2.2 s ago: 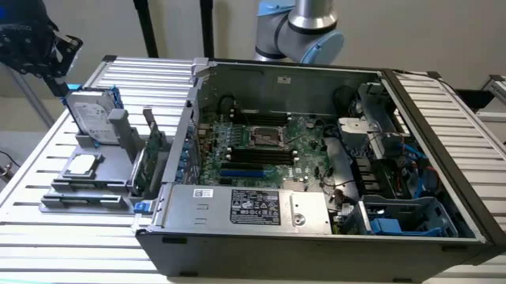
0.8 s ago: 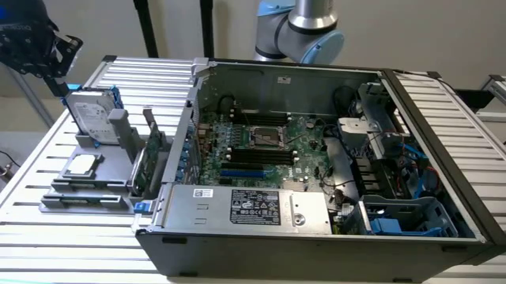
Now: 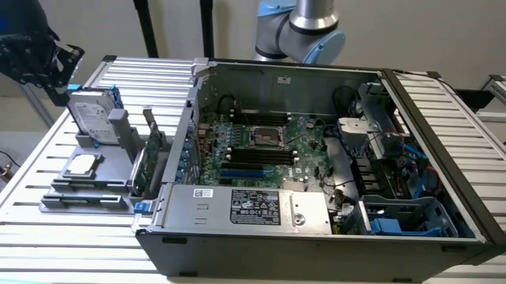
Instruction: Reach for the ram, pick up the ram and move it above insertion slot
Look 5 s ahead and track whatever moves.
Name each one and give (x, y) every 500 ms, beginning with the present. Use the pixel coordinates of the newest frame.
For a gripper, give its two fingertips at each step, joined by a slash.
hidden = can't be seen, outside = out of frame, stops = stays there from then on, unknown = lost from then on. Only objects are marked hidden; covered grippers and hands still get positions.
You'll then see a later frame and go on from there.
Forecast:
gripper: (65, 101)/(65, 101) (64, 113)/(63, 113) (63, 123)/(63, 123) (62, 132)/(62, 132) (61, 136)/(61, 136) stops

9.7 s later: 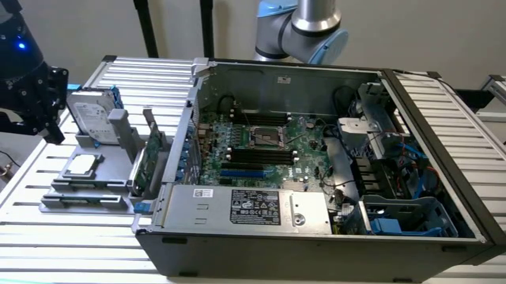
gripper: (58, 142)/(58, 142) (58, 141)/(56, 143) (63, 138)/(52, 150) (64, 142)/(53, 155) (65, 148)/(54, 161) (66, 153)/(55, 167) (68, 158)/(57, 171) (71, 162)/(60, 175) (73, 165)/(63, 178) (75, 169)/(66, 182) (77, 172)/(68, 185)

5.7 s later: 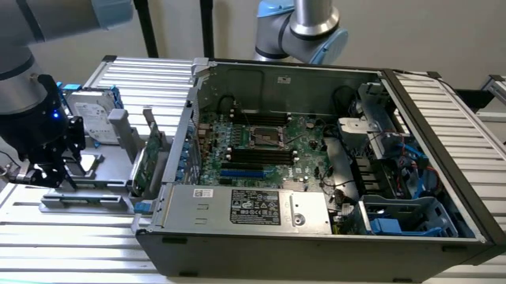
gripper: (80, 176)/(72, 189) (81, 179)/(74, 193) (83, 182)/(76, 195) (84, 185)/(77, 198) (86, 188)/(79, 201) (87, 191)/(81, 204) (88, 194)/(82, 206) (88, 195)/(83, 207) stops

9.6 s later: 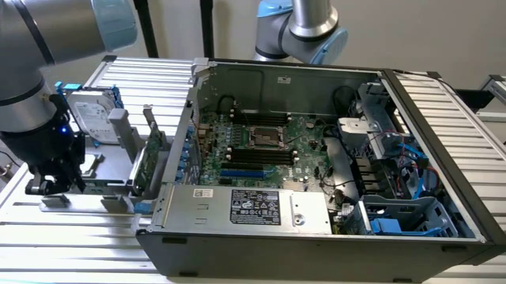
green RAM stick: (77, 190) (72, 183) (72, 176) (74, 168) (77, 159) (81, 150) (85, 142) (97, 128) (107, 117) (124, 114) (140, 111)
gripper: (80, 191)/(79, 193) (75, 184)/(74, 186) (74, 177)/(73, 178) (77, 169)/(76, 170) (81, 160)/(80, 162) (87, 151)/(86, 152) (95, 140)/(94, 142) (105, 129)/(104, 131) (118, 118)/(117, 120) (133, 109)/(132, 111) (152, 106)/(151, 108)

